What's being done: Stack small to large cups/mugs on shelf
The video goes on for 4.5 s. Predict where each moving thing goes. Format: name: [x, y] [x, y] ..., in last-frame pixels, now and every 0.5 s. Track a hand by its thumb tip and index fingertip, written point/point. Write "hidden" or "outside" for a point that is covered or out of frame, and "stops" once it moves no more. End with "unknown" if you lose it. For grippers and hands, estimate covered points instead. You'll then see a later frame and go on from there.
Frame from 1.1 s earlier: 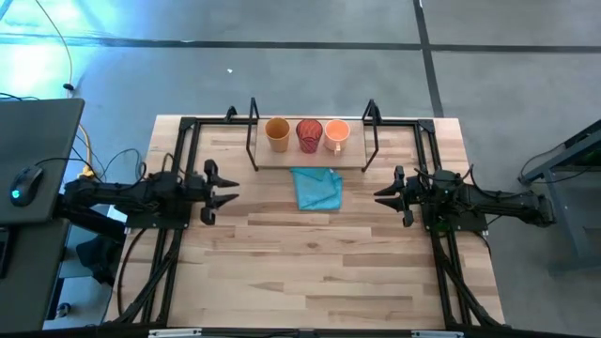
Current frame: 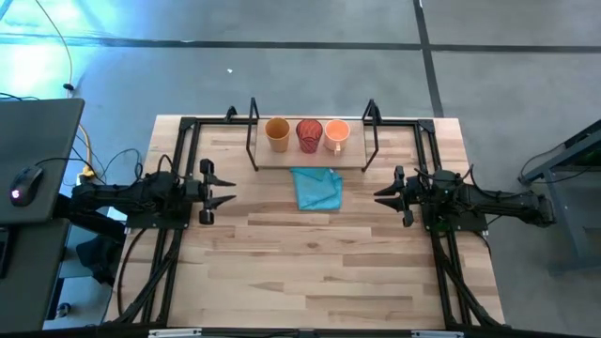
human hand: outside outside outside outside outside outside [9, 190]/[31, 192] [17, 176]/[38, 177] stops

